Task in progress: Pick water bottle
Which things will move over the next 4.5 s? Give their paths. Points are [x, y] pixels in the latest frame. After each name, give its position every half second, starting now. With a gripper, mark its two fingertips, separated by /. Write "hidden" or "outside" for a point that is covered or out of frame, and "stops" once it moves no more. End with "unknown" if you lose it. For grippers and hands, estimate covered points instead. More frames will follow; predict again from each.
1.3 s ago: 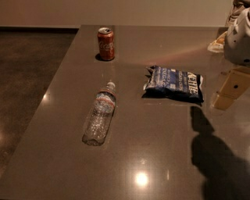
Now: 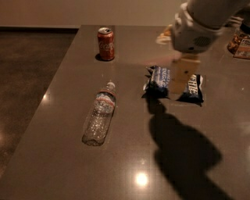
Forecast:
clear plastic water bottle: [101, 113] [101, 113] [101, 113] [101, 113] [101, 113] [101, 113] [99, 112] [103, 100] [107, 87] [111, 79]
robot gripper: [173, 97]/[158, 41] [152, 97]/[129, 44] [135, 104]/[102, 55] [129, 114]/[88, 72] [127, 121]/[82, 85] [123, 125]/[81, 95] [112, 119]/[89, 105] [116, 107]/[98, 93] [120, 94]/[105, 77] [125, 87]/[112, 69]

